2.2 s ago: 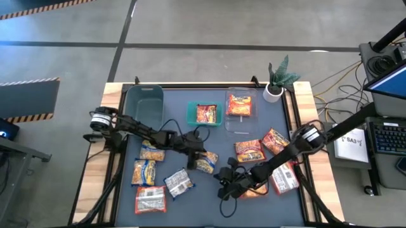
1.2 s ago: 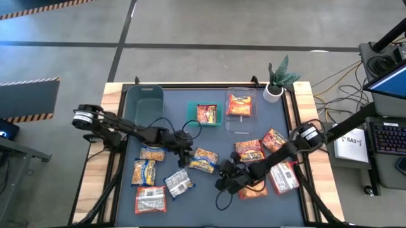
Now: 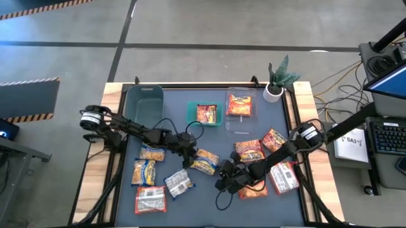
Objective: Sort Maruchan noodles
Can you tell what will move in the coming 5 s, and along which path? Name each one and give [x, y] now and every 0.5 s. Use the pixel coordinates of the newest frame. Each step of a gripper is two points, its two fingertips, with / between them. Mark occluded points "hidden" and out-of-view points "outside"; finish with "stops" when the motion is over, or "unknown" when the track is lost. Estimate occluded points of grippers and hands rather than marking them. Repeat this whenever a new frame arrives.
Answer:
blue and yellow noodle packet: [205, 161] [205, 161] [193, 154] [188, 148] [188, 147] [187, 147] [187, 147] [191, 146] [195, 144] [200, 142] [200, 142]
robot's left gripper: [197, 155]/[198, 157] [198, 155]/[198, 155] [194, 149]/[194, 149] [190, 150]/[190, 150] [183, 144]/[184, 145] [184, 135]/[186, 140] [187, 134]/[189, 139] stops
robot's right gripper: [215, 166]/[215, 166] [215, 167]/[215, 167] [216, 168]/[216, 168] [216, 167]/[216, 167] [209, 158]/[209, 158] [200, 146]/[200, 146] [195, 145]/[195, 145] [199, 149]/[199, 149] [213, 147]/[213, 147] [220, 145]/[220, 145] [221, 138]/[221, 138]

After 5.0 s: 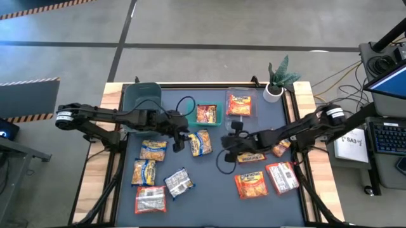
blue and yellow noodle packet: [200, 142] [200, 142] [200, 143] [202, 147] [200, 159] stops
robot's left gripper: [189, 133]/[190, 138] [190, 138]/[191, 145] [194, 134]/[196, 142] [197, 142]/[198, 147] [196, 150]/[196, 156] [199, 146]/[200, 152] [196, 148]/[196, 154] [186, 157]/[186, 163] [188, 166]/[187, 172] [191, 159]/[191, 166] [195, 156]/[196, 162]
robot's right gripper: [221, 138]/[221, 138] [215, 140]/[215, 140] [208, 140]/[208, 140] [206, 143]/[206, 143] [211, 150]/[211, 150] [209, 158]/[209, 158] [208, 161]/[208, 161] [208, 163]/[208, 162] [206, 168]/[210, 164] [208, 162]/[214, 157] [209, 160]/[215, 155]

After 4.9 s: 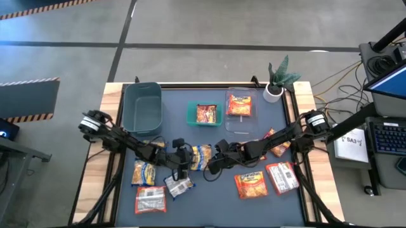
blue and yellow noodle packet: [200, 158] [200, 157] [200, 157] [199, 156] [197, 158] [194, 160] [191, 161] [190, 162] stops
robot's left gripper: [195, 156]/[195, 162] [192, 157]/[193, 162] [191, 158]/[192, 163] [191, 158]/[192, 163] [192, 159]/[193, 164] [193, 156]/[193, 163] [190, 154]/[191, 161] [189, 149]/[190, 157] [189, 146]/[189, 155] [190, 148]/[189, 157] [192, 152]/[189, 161]
robot's right gripper: [209, 160]/[215, 155] [208, 160]/[214, 155] [205, 160]/[210, 155] [202, 159]/[206, 155] [201, 160]/[205, 156] [199, 160]/[202, 156] [198, 161]/[200, 157] [197, 161]/[199, 157] stops

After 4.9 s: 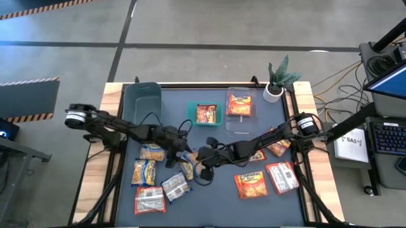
robot's left gripper: [192, 154]/[188, 162] [191, 152]/[188, 160] [188, 156]/[187, 159] [185, 166]/[185, 166] [183, 164]/[183, 164] [180, 163]/[180, 163] [179, 162]/[179, 162] [180, 162]/[180, 162] [182, 160]/[182, 160] [186, 157]/[186, 158] [186, 150]/[186, 158]
robot's right gripper: [196, 159]/[196, 159] [200, 156]/[200, 156] [200, 158]/[201, 157] [201, 170]/[205, 164] [201, 172]/[209, 165] [199, 168]/[207, 162] [195, 167]/[202, 161] [194, 165]/[199, 160] [196, 163]/[198, 162] stops

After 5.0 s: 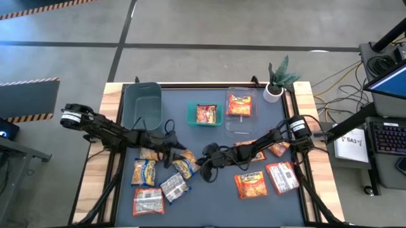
blue and yellow noodle packet: [187, 164] [185, 165] [183, 165] [183, 166] [184, 167] [188, 165] [177, 133] [157, 102] [146, 98] [146, 103] [147, 104]
robot's left gripper: [186, 150]/[186, 158] [188, 147]/[186, 158] [192, 153]/[188, 163] [189, 155]/[186, 163] [188, 158]/[187, 160] [188, 156]/[187, 158] [180, 139]/[180, 141] [151, 89]/[152, 90] [143, 93]/[144, 94] stops
robot's right gripper: [196, 162]/[196, 161] [194, 161]/[194, 161] [192, 160]/[192, 160] [192, 162]/[192, 162] [191, 162]/[192, 160] [199, 152]/[202, 143] [210, 138]/[215, 129] [213, 135]/[218, 125] [216, 129]/[220, 119] [215, 126]/[220, 116] [215, 125]/[220, 115]

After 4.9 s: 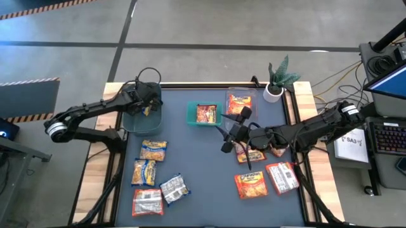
robot's left gripper: [142, 96]/[144, 97] [141, 96]/[146, 98] [148, 97]/[153, 100] [179, 128]/[180, 135] [180, 131]/[180, 138] [178, 128]/[178, 135] [177, 129]/[178, 136] [179, 131]/[179, 138] [180, 132]/[181, 139] stops
robot's right gripper: [215, 125]/[220, 115] [215, 125]/[220, 115] [215, 124]/[221, 115] [210, 135]/[215, 127] [204, 153]/[209, 147] [235, 158]/[243, 153] [250, 161]/[258, 157] [254, 180]/[262, 177] [258, 182]/[266, 179] [257, 182]/[263, 178] [255, 180]/[256, 180]

